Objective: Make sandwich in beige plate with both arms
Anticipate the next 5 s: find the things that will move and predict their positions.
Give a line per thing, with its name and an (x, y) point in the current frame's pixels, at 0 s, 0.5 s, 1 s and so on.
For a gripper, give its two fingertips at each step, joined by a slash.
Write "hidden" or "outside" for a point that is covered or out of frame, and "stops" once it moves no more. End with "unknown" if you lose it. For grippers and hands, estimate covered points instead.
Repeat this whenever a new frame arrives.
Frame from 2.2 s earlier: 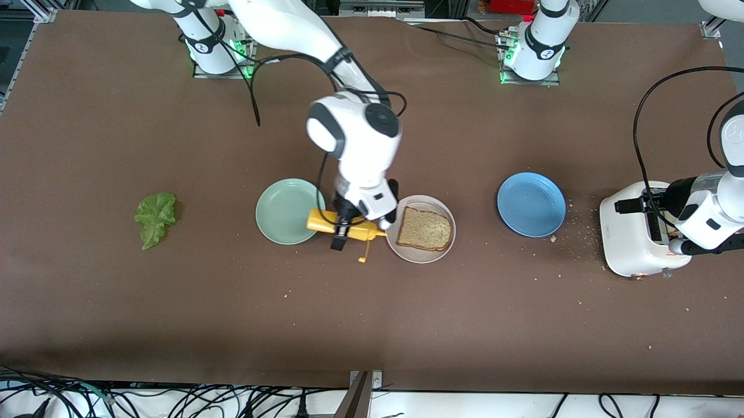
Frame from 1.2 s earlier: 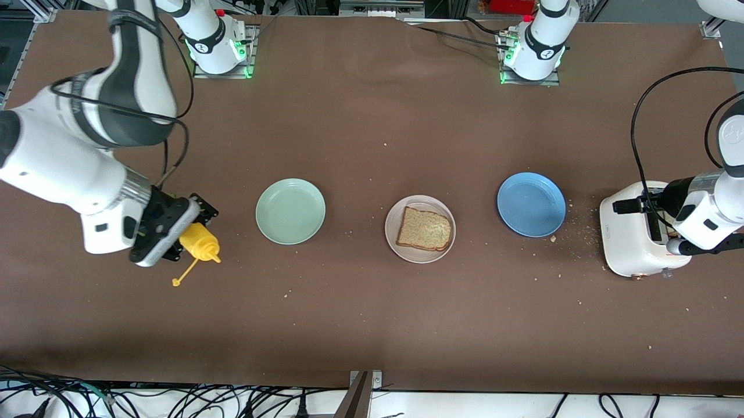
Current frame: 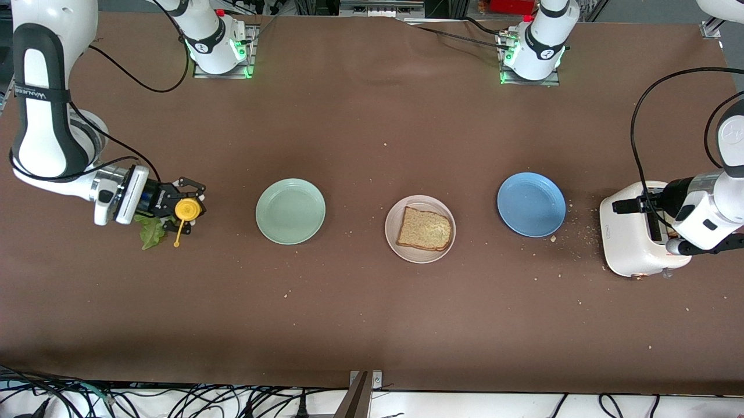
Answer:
yellow mustard bottle: (187, 209) (194, 185) (208, 179) (213, 180) stops
robot's right gripper: (213, 213)/(214, 212) (219, 193)/(219, 192) (233, 185)/(233, 184) (233, 188)/(235, 181) (226, 198)/(234, 170) (221, 198)/(229, 169) (206, 194)/(215, 167) (171, 199)/(181, 171) (109, 217)/(122, 185) (56, 220)/(82, 188) (34, 209)/(77, 189)

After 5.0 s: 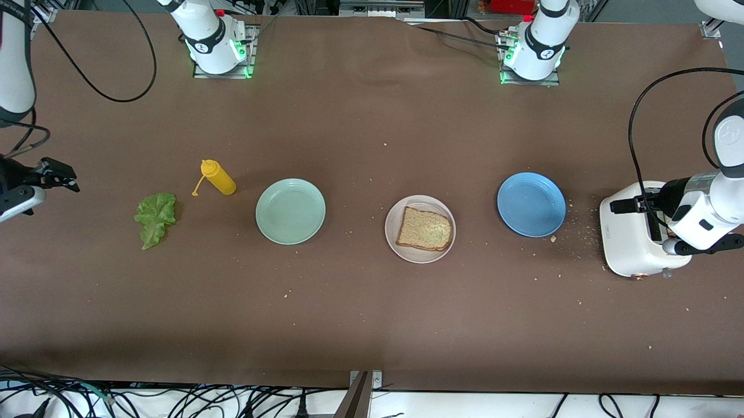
green lettuce leaf: (155, 218) (155, 218) (155, 218) (155, 218) (151, 223) (146, 230) (137, 234) (142, 229) (191, 219) (260, 207) (326, 215)
robot's left gripper: (612, 206)/(650, 201) (612, 206)/(650, 201) (612, 206)/(650, 201) (609, 206)/(648, 201) (609, 206)/(647, 201) (609, 206)/(647, 201) (609, 206)/(647, 201) (611, 206)/(649, 201) (637, 201)/(678, 195) (675, 195)/(716, 194) (678, 196)/(716, 195)
robot's right gripper: (34, 210)/(76, 189) (75, 196)/(113, 194) (116, 203)/(149, 206) (135, 206)/(164, 210) (150, 204)/(166, 206) (154, 206)/(157, 207) (138, 212)/(142, 213) (138, 205)/(142, 206) (202, 194)/(205, 196) (274, 184)/(277, 187) (352, 186)/(355, 189)

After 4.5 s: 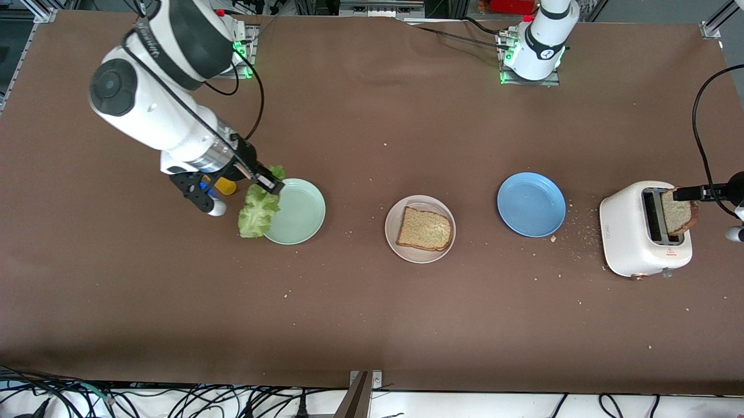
green lettuce leaf: (260, 207) (327, 215) (380, 222) (399, 227) (418, 232) (423, 233) (427, 235) stops
slice of bread: (679, 212) (680, 212) (680, 212) (679, 212) (679, 211) (691, 208) (653, 200) (595, 201) (510, 218) (444, 229) (425, 228)
robot's left gripper: (675, 195)/(716, 194) (677, 196)/(716, 195) (675, 197)/(709, 196) (675, 202)/(701, 201) (681, 202)/(686, 202) (704, 194)/(707, 194) (704, 178)/(707, 179) (606, 193)/(607, 193) (502, 216)/(503, 216) (458, 221)/(459, 222) (436, 221)/(437, 221)
robot's right gripper: (274, 185)/(277, 187) (353, 186)/(355, 189) (407, 214)/(409, 216) (430, 224)/(431, 227) (438, 222)/(439, 224) (436, 216)/(442, 229) (438, 211)/(447, 232) (414, 223)/(421, 249) (341, 217)/(355, 246) (225, 208)/(255, 223) (138, 212)/(175, 215)

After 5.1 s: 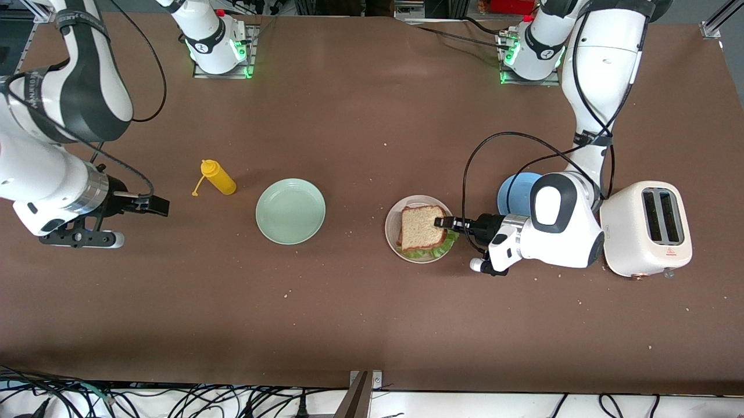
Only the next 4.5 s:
robot's left gripper: (434, 221)/(436, 221) (427, 221)/(437, 223) (454, 235)/(475, 237) (530, 238)/(559, 240) (581, 215)/(618, 217) (605, 208)/(645, 206) (625, 178)/(668, 177) (638, 143)/(684, 142) (630, 132)/(678, 132) (643, 132)/(691, 130)
robot's right gripper: (125, 210)/(165, 212) (106, 202)/(147, 206) (81, 199)/(123, 205) (87, 199)/(129, 206) (89, 199)/(131, 205) (99, 199)/(140, 206) (99, 200)/(140, 206) (100, 200)/(141, 207) (111, 201)/(149, 208) (99, 201)/(139, 209)

